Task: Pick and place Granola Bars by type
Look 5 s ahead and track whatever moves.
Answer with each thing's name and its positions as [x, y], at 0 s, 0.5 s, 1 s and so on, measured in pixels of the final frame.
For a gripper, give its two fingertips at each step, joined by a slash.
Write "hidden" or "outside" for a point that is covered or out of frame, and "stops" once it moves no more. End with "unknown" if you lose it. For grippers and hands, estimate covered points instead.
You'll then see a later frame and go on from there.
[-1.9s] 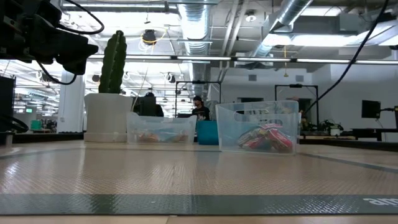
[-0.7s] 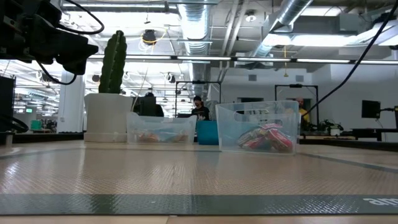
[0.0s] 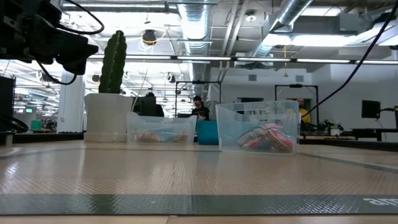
blue and red granola bar: hidden hidden [384, 131] [368, 148] [365, 151] [363, 152] [355, 155] [352, 157] [335, 128] [290, 80] [259, 62]
robot's right gripper: outside outside outside [390, 140]/[390, 140] [377, 144]/[391, 140] [369, 132]/[389, 124] [366, 172]/[394, 161] [371, 173]/[385, 169] [355, 153]/[361, 152] [266, 65]/[271, 67] [258, 63]/[262, 63]

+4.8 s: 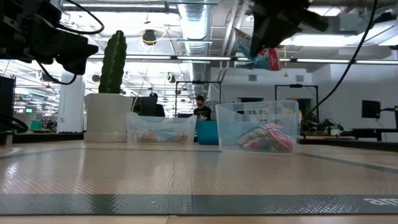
blue and red granola bar: [257, 52] [261, 76] [266, 101] [268, 119] [265, 127] [264, 133] stops
robot's right gripper: [253, 55]/[258, 57] [265, 81]/[268, 81] [264, 111]/[268, 111] [261, 112]/[269, 112] [242, 78]/[251, 82] [285, 41]/[278, 55] [316, 51]/[306, 59] [336, 56]/[323, 63] [329, 55]/[320, 61] [320, 62]/[312, 64] [317, 62]/[310, 67]

